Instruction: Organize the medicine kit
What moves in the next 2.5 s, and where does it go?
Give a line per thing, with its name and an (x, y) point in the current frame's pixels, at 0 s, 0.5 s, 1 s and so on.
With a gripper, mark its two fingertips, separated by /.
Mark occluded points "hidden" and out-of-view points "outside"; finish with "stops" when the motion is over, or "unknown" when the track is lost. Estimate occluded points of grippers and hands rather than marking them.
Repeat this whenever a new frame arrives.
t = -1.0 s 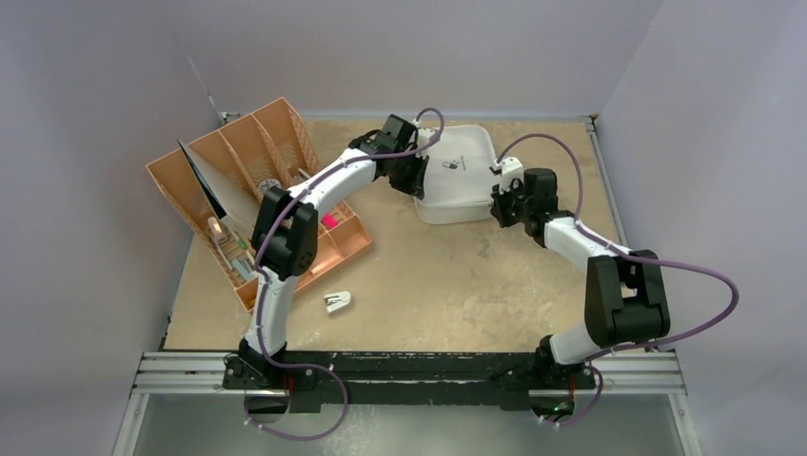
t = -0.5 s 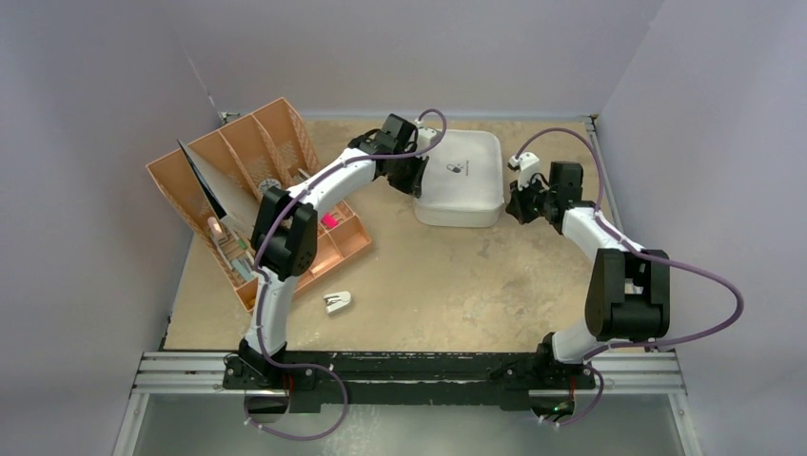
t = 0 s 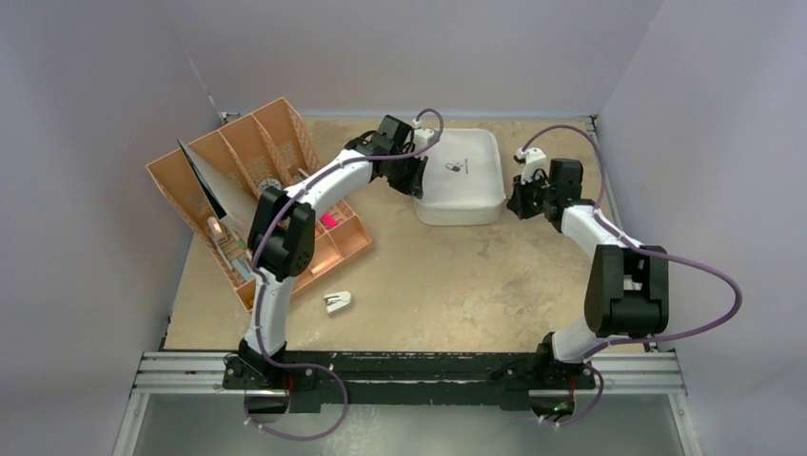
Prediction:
robot's left gripper: (417, 195)/(419, 195) (436, 199)/(437, 199) (421, 192)/(436, 195) (398, 154)/(429, 160) (352, 183)/(386, 191) (340, 202)/(376, 207)
robot's right gripper: (511, 204)/(511, 204) (530, 207)/(531, 207) (529, 176)/(565, 179) (503, 181)/(535, 190) (496, 198)/(529, 206) (498, 208)/(531, 216)

